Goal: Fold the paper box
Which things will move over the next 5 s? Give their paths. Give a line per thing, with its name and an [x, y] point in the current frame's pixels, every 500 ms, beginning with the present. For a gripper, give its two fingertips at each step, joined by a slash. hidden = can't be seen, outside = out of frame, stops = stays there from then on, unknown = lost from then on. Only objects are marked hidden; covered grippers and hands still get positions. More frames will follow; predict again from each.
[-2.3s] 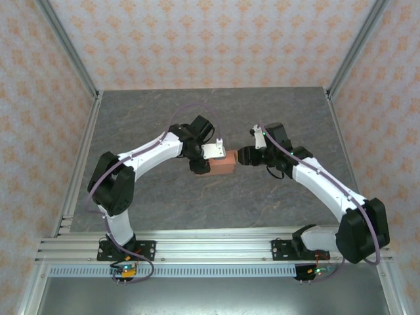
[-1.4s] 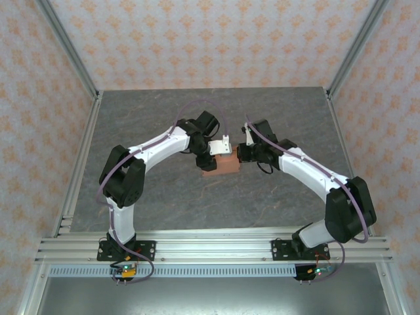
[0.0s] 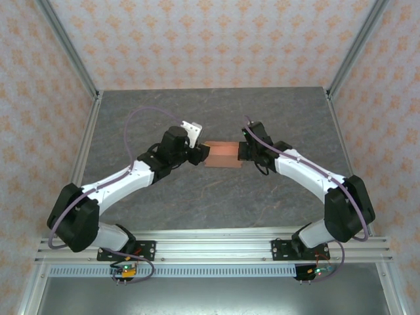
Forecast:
salmon-pink paper box: [222, 154] [225, 154] [228, 154] [229, 154] [230, 156] [233, 156] [233, 154] [230, 151] [229, 149] stops
robot's left gripper: [197, 142]/[207, 147] [206, 144]/[209, 146] [210, 145]/[210, 145] [211, 144]/[212, 144] [213, 148]/[213, 148] [213, 150]/[213, 150] [214, 150]/[214, 150] [209, 150]/[218, 152] [206, 131]/[224, 135] [202, 146]/[218, 149] [195, 156]/[211, 160]
robot's right gripper: [245, 149]/[246, 149] [247, 148]/[247, 148] [248, 147]/[249, 147] [249, 149]/[250, 149] [248, 150]/[252, 151] [252, 145]/[265, 156] [253, 141]/[256, 159] [248, 142]/[248, 151] [245, 139]/[246, 148] [245, 138]/[247, 148] [247, 136]/[249, 147]

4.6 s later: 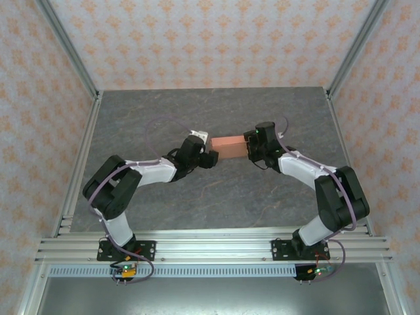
salmon-pink paper box: [230, 147] [230, 147] [230, 146] [230, 145] [230, 145] [230, 148] [233, 156] [233, 162] [231, 163] [228, 164] [227, 165]
robot's left gripper: [199, 150]/[215, 154] [195, 153]/[211, 157] [197, 133]/[213, 135] [197, 136]/[213, 137] [197, 136]/[212, 137] [198, 140]/[213, 144] [186, 141]/[203, 147] [162, 143]/[182, 143] [138, 139]/[162, 136] [126, 139]/[150, 137] [116, 146]/[141, 142]
robot's right gripper: [246, 136]/[248, 148] [247, 139]/[249, 150] [246, 137]/[249, 148] [245, 128]/[249, 141] [248, 137]/[251, 151] [259, 126]/[263, 142] [267, 130]/[275, 146] [249, 146]/[263, 154] [239, 149]/[250, 160] [258, 136]/[278, 145] [285, 134]/[310, 140]

